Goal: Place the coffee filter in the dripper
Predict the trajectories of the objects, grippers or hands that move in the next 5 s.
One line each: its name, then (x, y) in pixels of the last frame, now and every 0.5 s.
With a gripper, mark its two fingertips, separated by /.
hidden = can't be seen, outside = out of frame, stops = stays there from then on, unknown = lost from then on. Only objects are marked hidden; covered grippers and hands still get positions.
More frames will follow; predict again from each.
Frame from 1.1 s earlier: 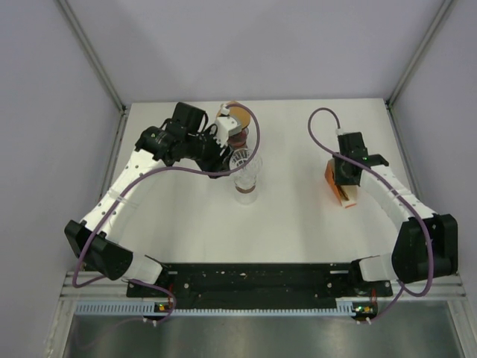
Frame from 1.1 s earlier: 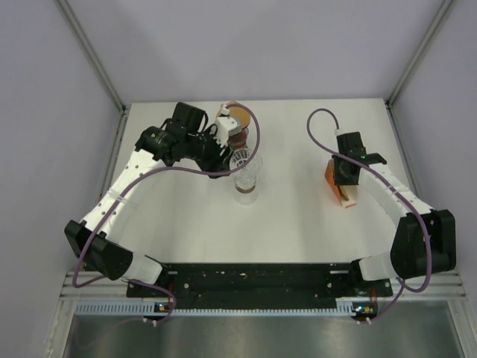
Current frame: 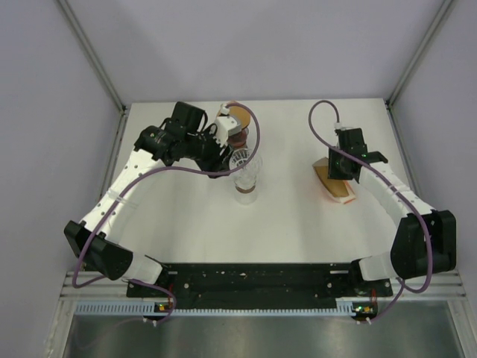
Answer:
orange and cream coffee filter box: (333, 180) (329, 181) (325, 182) (321, 183) (317, 184) (314, 174) (312, 162) (309, 154) (306, 143) (302, 138) (302, 137)
brown paper coffee filter: (332, 180) hidden hidden hidden hidden hidden (307, 160) (307, 155) hidden hidden (308, 139)
brown paper coffee filter: (332, 180) hidden hidden hidden hidden hidden (307, 160) (307, 155) hidden hidden (308, 139)
robot's left gripper: (220, 162)/(229, 173) (220, 162)/(229, 173) (220, 162)/(229, 173) (220, 161)/(229, 173) (220, 162)/(228, 173) (217, 159)/(226, 170) (220, 151)/(229, 164) (256, 140)/(265, 161) (304, 166)/(307, 182) (317, 170)/(318, 184) (301, 160)/(300, 174)
robot's right gripper: (330, 175)/(337, 175) (340, 170)/(348, 170) (331, 172)/(345, 172) (310, 184)/(326, 173) (312, 189)/(324, 178) (324, 175)/(324, 175) (325, 162)/(325, 162) (313, 150)/(313, 150) (312, 149)/(312, 149) (307, 152)/(307, 152) (307, 152)/(307, 152)

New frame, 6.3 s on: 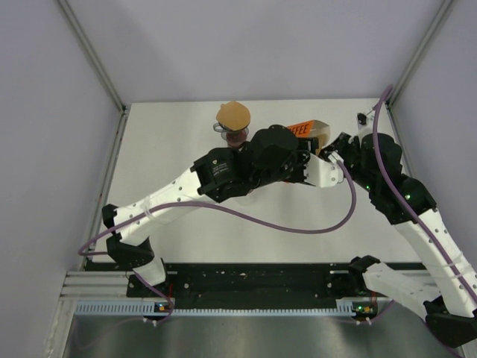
orange and cream coffee filter box: (306, 142) (306, 145) (305, 158) (302, 167) (301, 168) (300, 167) (295, 165) (292, 161) (290, 154) (289, 149) (288, 145)
brown paper coffee filter: (312, 143) (312, 148) (310, 161) (309, 168) (308, 168) (309, 167) (298, 169) (292, 167) (291, 160) (289, 154) (290, 151)
brown paper coffee filter: (312, 143) (312, 148) (310, 161) (309, 168) (308, 168) (309, 167) (298, 169) (292, 167) (291, 160) (289, 154) (290, 151)
robot's left gripper: (303, 143)/(304, 162) (306, 141)/(310, 165) (298, 117)/(317, 149) (287, 114)/(308, 143) (292, 122)/(310, 147) (295, 141)/(295, 141) (288, 135)/(288, 135) (285, 130)/(285, 130) (283, 123)/(283, 123) stops
robot's right gripper: (310, 155)/(310, 155) (315, 157)/(315, 157) (317, 161)/(318, 161) (313, 163)/(313, 163) (312, 164)/(312, 164) (313, 164)/(313, 164) (317, 156)/(327, 153) (311, 176)/(322, 164) (287, 179)/(297, 163) (286, 164)/(297, 154) (293, 153)/(294, 153)

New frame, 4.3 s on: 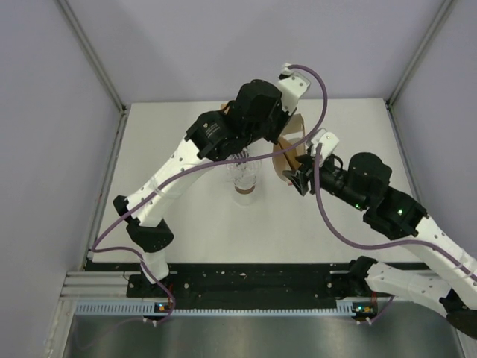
orange and cream coffee filter box: (289, 150) (288, 147) (282, 137) (243, 113) (171, 154) (186, 196) (196, 198) (200, 199) stops
brown paper coffee filter: (288, 156) (290, 152) (292, 148) (295, 143) (266, 146) (260, 147) (256, 151) (248, 161) (236, 176) (229, 176) (228, 171)
brown paper coffee filter: (288, 156) (290, 152) (292, 148) (295, 143) (266, 146) (260, 147) (256, 151) (248, 161) (236, 176) (229, 176) (228, 171)
robot's left gripper: (282, 122)/(282, 122) (282, 121)/(282, 121) (272, 105)/(272, 105) (219, 74)/(219, 74) (150, 141)/(150, 141) (170, 180)/(170, 180) (167, 180)/(182, 185) (173, 143)/(190, 159) (206, 155)/(216, 180) (219, 177)/(219, 177) (217, 175)/(217, 175)
robot's right gripper: (284, 170)/(295, 158) (291, 157)/(295, 154) (296, 148)/(297, 148) (297, 142)/(298, 142) (268, 145)/(269, 145) (263, 146)/(264, 145) (259, 148)/(260, 148) (249, 157)/(249, 157) (231, 177)/(232, 177) (229, 178)/(229, 177) (266, 180)/(269, 161)

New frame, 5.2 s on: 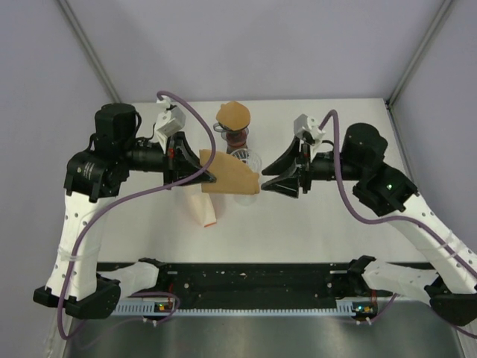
brown paper coffee filter: (228, 175) (228, 175) (227, 175) (225, 176) (224, 177) (223, 177) (220, 177) (218, 177) (222, 167) (223, 169) (225, 170)
robot's left gripper: (216, 177)/(216, 177) (216, 178)/(216, 178) (216, 178)/(216, 178) (216, 178)/(216, 178) (215, 176)/(215, 176) (215, 175)/(215, 175) (215, 174)/(215, 174) (215, 173)/(215, 173) (213, 164)/(213, 164) (214, 167)/(214, 167) (215, 170)/(215, 170)
robot's right gripper: (261, 185)/(262, 172) (260, 200)/(257, 183) (255, 192)/(255, 186) (253, 186)/(252, 182) (246, 194)/(244, 185) (242, 197)/(240, 184) (238, 198)/(236, 184) (233, 192)/(233, 189) (233, 197)/(232, 186) (241, 199)/(241, 194) (242, 197)/(241, 192)

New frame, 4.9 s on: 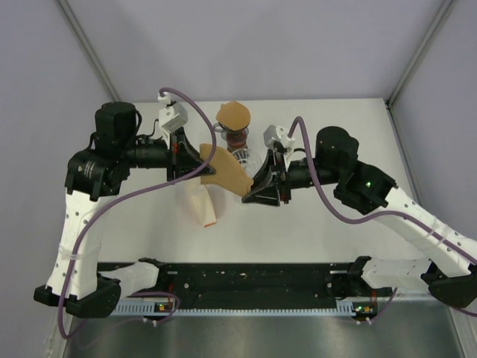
brown paper coffee filter: (225, 170) (227, 169) (227, 169) (226, 170) (225, 170) (225, 171) (226, 163) (240, 174) (241, 188) (237, 203) (231, 207)
brown paper coffee filter: (226, 170) (227, 169) (227, 169) (228, 169) (228, 168) (229, 168) (229, 161) (243, 171) (246, 175) (247, 178) (249, 178)
robot's left gripper: (215, 170)/(215, 170) (215, 171)/(215, 171) (215, 171)/(215, 171) (215, 171)/(215, 171) (215, 171)/(215, 171) (215, 171)/(215, 171) (217, 162)/(217, 162) (232, 175)/(232, 175) (231, 175)/(233, 178) (233, 179)/(233, 179) (233, 184)/(233, 184)
robot's right gripper: (241, 199)/(241, 192) (250, 187)/(250, 181) (253, 181)/(253, 180) (249, 180)/(249, 179) (242, 186)/(242, 181) (231, 189)/(231, 187) (232, 178)/(232, 178) (248, 188)/(248, 188) (252, 193)/(253, 193) (255, 194)/(255, 194) (259, 190)/(259, 190)

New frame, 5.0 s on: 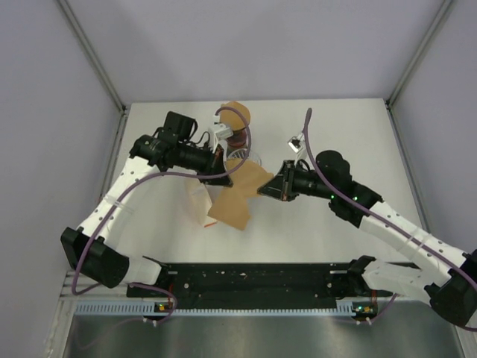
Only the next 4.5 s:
brown paper coffee filter: (230, 207) (204, 197) (182, 183) (157, 169) (150, 165) (151, 166) (153, 166) (155, 166) stops
brown paper coffee filter: (249, 178) (234, 177) (225, 175) (209, 180) (202, 186) (199, 190) (202, 192) (202, 192) (203, 192) (205, 195)
robot's left gripper: (232, 184)/(232, 184) (209, 180)/(209, 180) (188, 166)/(188, 166) (153, 149)/(153, 149) (151, 148)/(151, 148) (152, 148)/(152, 148) (154, 148)/(154, 148) stops
robot's right gripper: (258, 190)/(258, 190) (237, 190)/(237, 190) (232, 189)/(233, 189) (213, 195)/(213, 194) (209, 198)/(209, 197) (207, 203)/(207, 203) (205, 211)/(210, 207) (204, 218)/(215, 208) (206, 224)/(222, 210) (211, 220)/(222, 210)

